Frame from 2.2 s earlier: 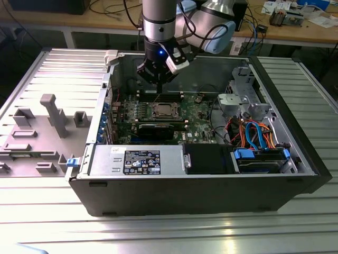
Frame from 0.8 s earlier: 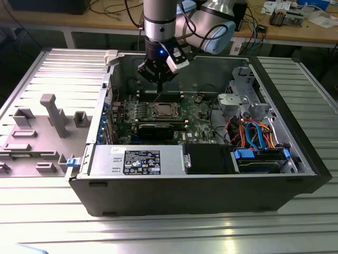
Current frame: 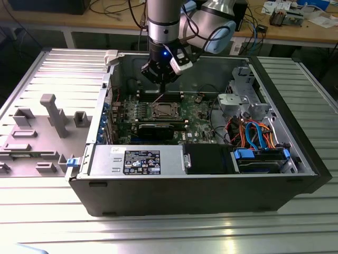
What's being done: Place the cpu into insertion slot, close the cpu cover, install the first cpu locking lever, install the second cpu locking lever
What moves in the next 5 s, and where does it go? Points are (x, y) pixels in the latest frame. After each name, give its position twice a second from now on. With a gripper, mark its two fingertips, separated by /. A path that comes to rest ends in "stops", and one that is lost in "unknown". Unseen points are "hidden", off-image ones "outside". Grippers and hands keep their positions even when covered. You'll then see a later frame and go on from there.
gripper: (162, 92)/(162, 92) (164, 93)/(163, 93) (166, 94)/(165, 94) (168, 96)/(167, 96) (169, 97)/(169, 97) (169, 98)/(169, 98) stops

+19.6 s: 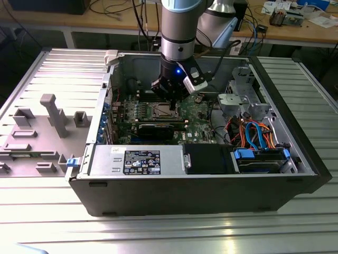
gripper: (172, 107)/(172, 107) (172, 110)/(172, 110) (171, 109)/(171, 109) (171, 109)/(171, 109) (171, 109)/(171, 109) (171, 109)/(171, 109) (171, 111)/(171, 111) (168, 112)/(167, 112) (165, 113)/(165, 113) stops

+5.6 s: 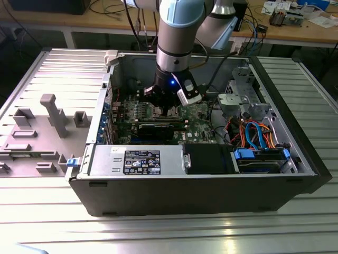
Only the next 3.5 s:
gripper: (164, 114)/(164, 114) (164, 114)/(164, 114) (164, 115)/(164, 115) (164, 115)/(164, 115) (162, 115)/(162, 115) (160, 115)/(160, 115) (159, 116)/(159, 116) (157, 116)/(157, 116)

